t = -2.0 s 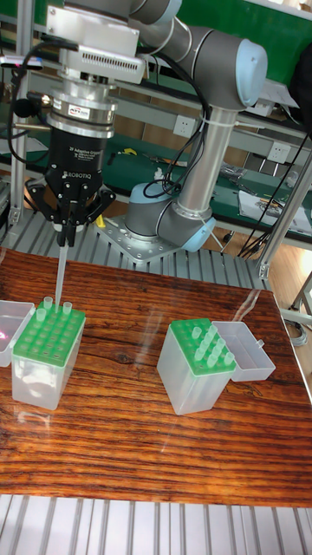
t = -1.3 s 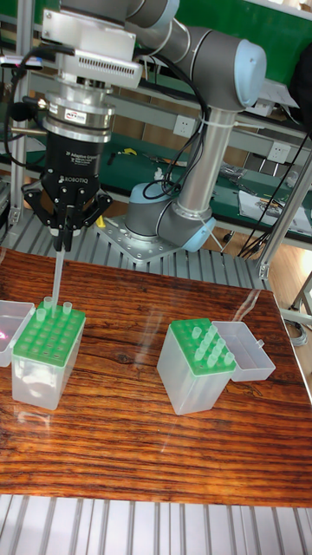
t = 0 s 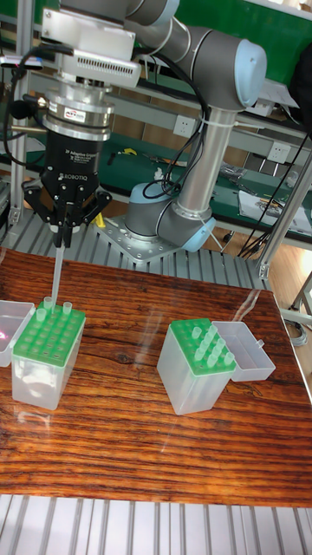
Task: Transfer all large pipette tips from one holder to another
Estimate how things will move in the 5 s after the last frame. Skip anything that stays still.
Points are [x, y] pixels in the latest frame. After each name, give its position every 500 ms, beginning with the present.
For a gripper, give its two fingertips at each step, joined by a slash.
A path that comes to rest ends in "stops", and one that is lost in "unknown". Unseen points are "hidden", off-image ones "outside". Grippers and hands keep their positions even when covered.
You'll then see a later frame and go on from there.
clear large pipette tip: [57, 277] [58, 279] [58, 281] [58, 284] [58, 288] [57, 296] [55, 313] [54, 330] [53, 334] stops
black two-finger gripper: [58, 246]/[67, 247] [58, 248]/[68, 249] [58, 251]/[69, 252] [57, 255]/[70, 255] [56, 259]/[71, 259] [60, 263]/[76, 262] [71, 266]/[88, 266] [83, 270]/[100, 269] [101, 267]/[116, 268] [103, 272]/[116, 273] [106, 276]/[118, 277]

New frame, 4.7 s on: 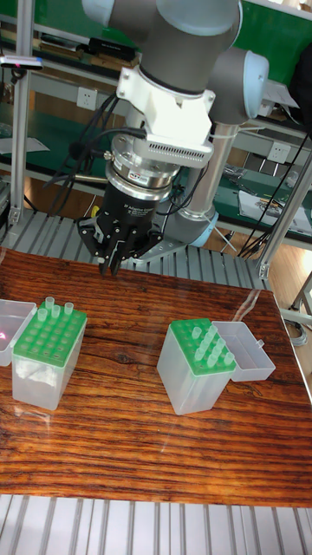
black two-finger gripper: [102, 275]/[114, 276] [109, 277]/[121, 278] [132, 281]/[146, 283] [160, 291]/[175, 293] [179, 308]/[193, 310] [188, 316]/[202, 316] [193, 319]/[207, 319] [192, 324]/[207, 323] [192, 329]/[207, 327] [184, 326]/[200, 324] [175, 320]/[191, 319]

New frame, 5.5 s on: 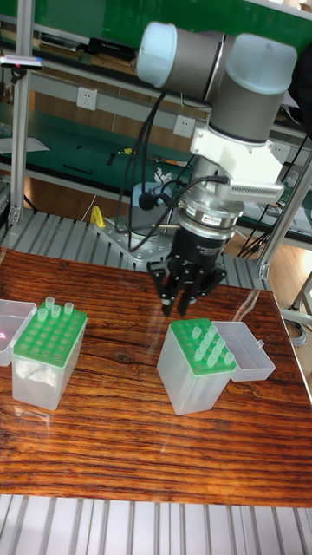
black two-finger gripper: [166, 315]/[182, 314] [161, 318]/[174, 318] [155, 322]/[165, 322] [149, 326]/[155, 326] [174, 330]/[182, 330] [208, 334]/[217, 333] [221, 335]/[231, 333] [220, 333]/[231, 331] [219, 331]/[231, 329] [212, 331]/[224, 329] [201, 331]/[214, 330]

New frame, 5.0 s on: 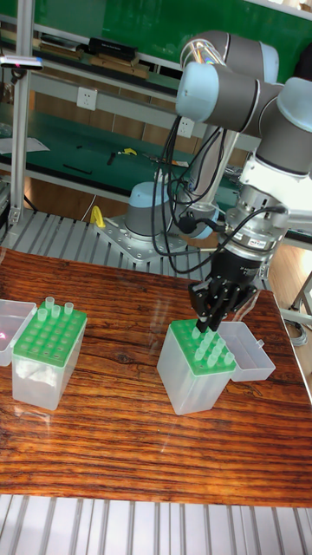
black two-finger gripper: [201, 331]/[214, 330] [199, 330]/[212, 328] [197, 328]/[210, 327] [195, 327]/[209, 326] [193, 331]/[206, 329] [192, 332]/[205, 330] [191, 332]/[205, 331] [191, 335]/[204, 333] stops

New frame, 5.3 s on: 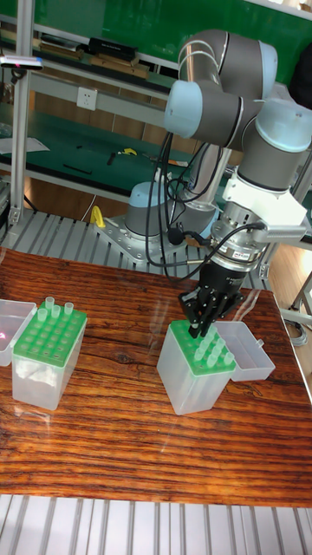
clear large pipette tip: [188, 352] [190, 351] [191, 347] [196, 331] [205, 311] [214, 294] [219, 284] [224, 275] [227, 270] [205, 264] [178, 257]
clear tip holder box with green rack: [206, 363] [206, 362] [206, 362] [205, 360] [203, 358] [199, 357] [195, 346] [190, 335] stops
black two-finger gripper: [193, 336]/[203, 336] [195, 334]/[204, 333] [197, 330]/[206, 329] [203, 312]/[211, 311] [212, 291]/[220, 290] [221, 273]/[230, 272] [227, 263]/[236, 262] [234, 253]/[242, 253] [238, 248]/[246, 248] [219, 244]/[227, 244] [195, 239]/[202, 240]

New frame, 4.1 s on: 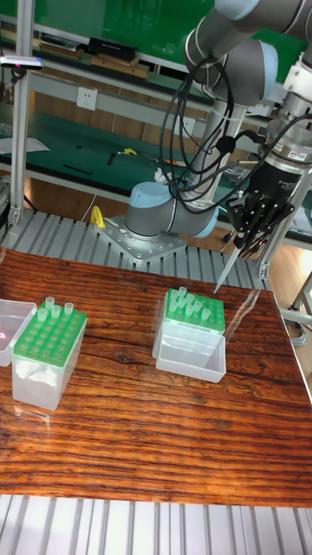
clear large pipette tip: [228, 269] [200, 262] [172, 256] [160, 257] [158, 266] [154, 277] [138, 292] [129, 299] [119, 306] [107, 304] [95, 295]
black two-finger gripper: [238, 247]/[247, 247] [214, 243]/[222, 243] [190, 238]/[197, 239] [180, 239]/[186, 241] [178, 246]/[185, 248] [173, 254]/[181, 256] [154, 265]/[163, 267] [140, 270]/[151, 272] [127, 275]/[138, 277] [112, 273]/[123, 273] [96, 264]/[107, 264]

